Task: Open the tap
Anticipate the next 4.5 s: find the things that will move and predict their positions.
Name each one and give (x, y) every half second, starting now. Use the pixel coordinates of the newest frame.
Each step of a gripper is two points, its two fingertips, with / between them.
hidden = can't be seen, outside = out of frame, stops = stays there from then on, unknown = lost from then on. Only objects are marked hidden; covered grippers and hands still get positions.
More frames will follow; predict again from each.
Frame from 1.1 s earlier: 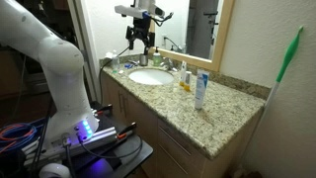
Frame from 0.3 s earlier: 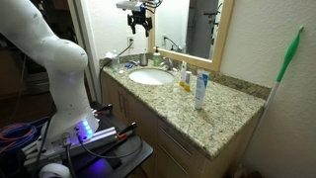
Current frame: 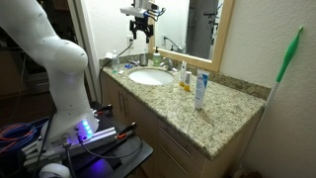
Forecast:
black two-finger gripper: (135, 40)/(148, 43) (150, 45)/(162, 49) (150, 48)/(161, 52) (151, 51)/(161, 55) (155, 53)/(163, 57) (158, 55)/(165, 58) (162, 57)/(167, 60) (165, 58)/(167, 59) (166, 54)/(168, 55) (163, 46)/(165, 47)

